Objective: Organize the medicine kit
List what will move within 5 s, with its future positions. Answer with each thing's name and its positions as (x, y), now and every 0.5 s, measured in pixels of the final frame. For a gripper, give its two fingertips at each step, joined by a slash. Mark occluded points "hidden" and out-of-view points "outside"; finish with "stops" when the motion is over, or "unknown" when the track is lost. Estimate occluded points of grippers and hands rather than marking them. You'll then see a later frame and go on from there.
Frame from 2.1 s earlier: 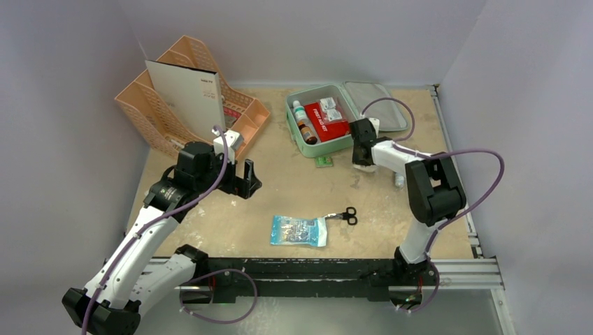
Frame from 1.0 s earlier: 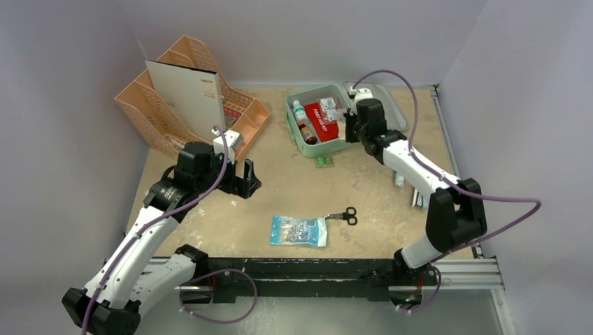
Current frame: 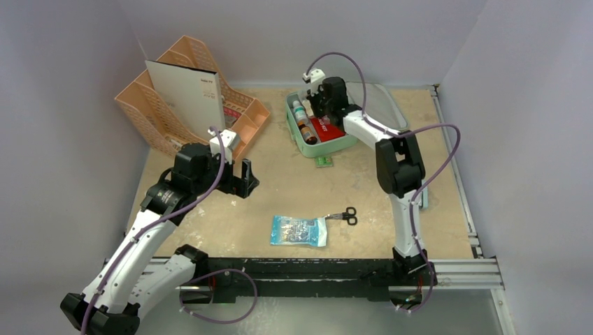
white gauze packet: hidden hidden hidden hidden (167, 197) (167, 197) (167, 197) (167, 195) (165, 191) (168, 167) (198, 134)
robot's left gripper: (234, 171)/(258, 181) (233, 170)/(258, 181) (229, 170)/(255, 179) (207, 177)/(236, 168) (171, 197)/(180, 171) (167, 209)/(165, 188) (168, 211)/(165, 195) (167, 203)/(166, 199) (166, 202)/(166, 201) (163, 176)/(163, 174) (193, 134)/(194, 134)
robot's right gripper: (312, 106)/(312, 106) (314, 114)/(315, 114) (310, 110)/(326, 102) (307, 134)/(330, 125) (317, 152)/(341, 147) (321, 160)/(346, 154) (321, 164)/(344, 157) (324, 164)/(348, 156) (332, 163)/(358, 155) (331, 160)/(357, 152) (331, 152)/(353, 146)

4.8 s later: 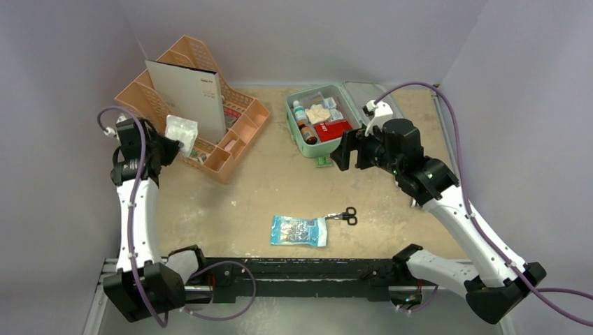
white gauze packet: (182, 133) (231, 135) (261, 148) (274, 167) (277, 174) (287, 152) (320, 123) (337, 116) (340, 118) (342, 123) (343, 124)
robot's left gripper: (180, 144)/(181, 143) (225, 139)/(226, 138) (258, 153)/(259, 153) (268, 169)/(269, 169) (270, 173)/(271, 173) (254, 160)/(272, 167) (247, 154)/(268, 161) (244, 159)/(265, 168) stops
robot's right gripper: (332, 153)/(356, 147) (320, 149)/(336, 146) (293, 148)/(303, 146) (282, 146)/(294, 142) (281, 163)/(283, 162) (292, 145)/(293, 145) (331, 110)/(331, 110) (344, 112)/(344, 112) (344, 114)/(347, 114) (347, 115)/(354, 116) (351, 112)/(356, 112)

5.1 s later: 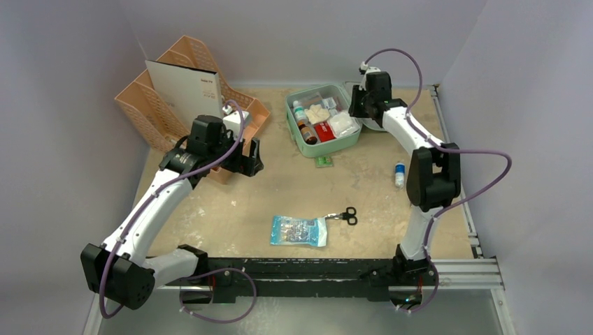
blue and clear plastic packet: (298, 230) (298, 230) (298, 230) (298, 230) (298, 230) (298, 230) (299, 229) (299, 221) (307, 172) (314, 137) (318, 128)
robot's left gripper: (240, 158)/(263, 166) (237, 156)/(261, 165) (235, 157)/(259, 165) (234, 162)/(258, 171) (219, 157)/(245, 165) (205, 156)/(235, 161) stops
robot's right gripper: (350, 111)/(355, 111) (347, 123)/(352, 123) (344, 113)/(351, 114) (329, 141)/(339, 138) (311, 199)/(316, 183) (304, 224)/(306, 206) (303, 221)/(304, 215) (300, 215)/(300, 215) (311, 172)/(311, 172) (330, 120)/(330, 120) (325, 111)/(325, 111)

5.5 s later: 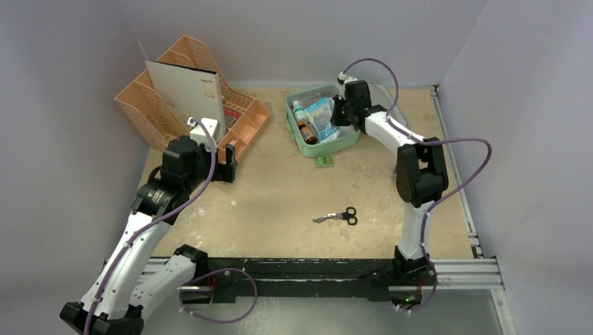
small white bottle with blue label: hidden hidden (399, 175) (399, 175) (399, 175) (398, 177) (396, 169) (388, 145) (362, 130) (344, 129) (340, 132)
robot's right gripper: (332, 120)/(332, 120) (331, 124)/(331, 124) (333, 118)/(340, 118) (370, 130)/(382, 129) (390, 161)/(404, 163) (390, 171)/(402, 174) (392, 168)/(398, 170) (383, 139)/(390, 139) (351, 125)/(356, 120) (334, 126)/(337, 118) (336, 133)/(336, 124)

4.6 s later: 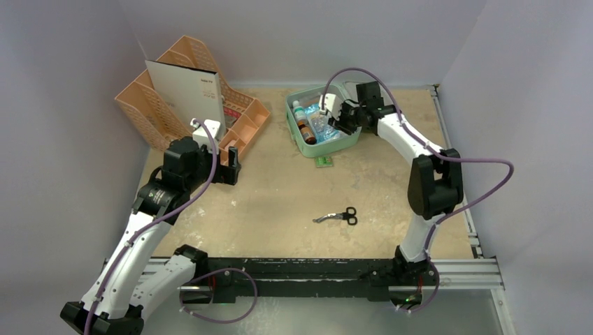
robot's right gripper: (335, 127)/(337, 119) (336, 133)/(336, 126) (342, 135)/(341, 127) (328, 122)/(332, 115) (337, 116)/(340, 115) (339, 132)/(342, 131) (339, 118)/(347, 115) (335, 134)/(348, 132) (317, 158)/(340, 153) (314, 164)/(338, 159) (312, 160)/(334, 156)

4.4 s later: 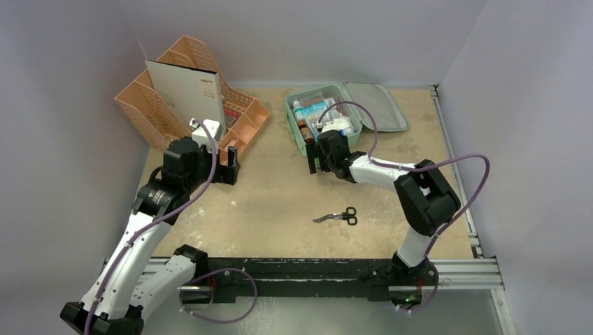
robot's right gripper: (314, 164)/(337, 158) (312, 160)/(335, 156) (314, 161)/(333, 158) (316, 161)/(331, 159) (318, 160)/(331, 158) (320, 152)/(334, 149) (306, 137)/(320, 133) (312, 138)/(326, 133) (310, 141)/(327, 135) (309, 134)/(326, 126) (328, 184)/(336, 169)

